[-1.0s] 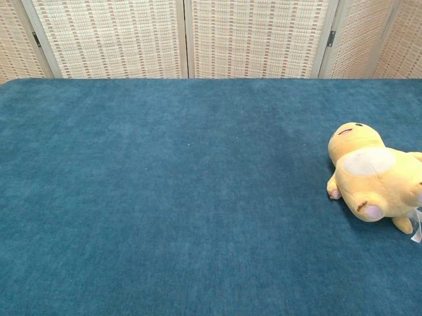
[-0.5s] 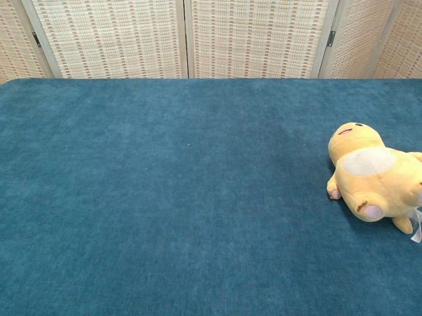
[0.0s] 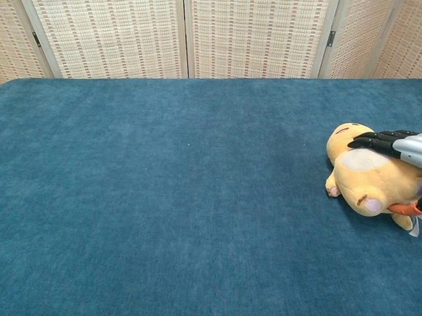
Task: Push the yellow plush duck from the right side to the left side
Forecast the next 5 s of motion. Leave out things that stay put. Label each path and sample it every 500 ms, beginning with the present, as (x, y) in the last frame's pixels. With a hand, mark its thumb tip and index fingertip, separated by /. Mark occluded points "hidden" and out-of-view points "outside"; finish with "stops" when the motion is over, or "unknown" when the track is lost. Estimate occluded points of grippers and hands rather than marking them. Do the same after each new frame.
yellow plush duck: (373, 172) (304, 142) (212, 175) (177, 190) (182, 191) (182, 191) (182, 191) (135, 163) (3, 157) (1, 198) (1, 198)
right robot hand: (389, 208)/(348, 145) (316, 169)/(288, 117) (223, 202)/(188, 140) (232, 204)/(190, 105) (366, 190)/(326, 69) outside outside outside outside outside outside
left robot hand: outside outside outside outside outside (130, 242)/(177, 142) (187, 242)/(226, 167) (149, 182)/(160, 139) outside outside outside

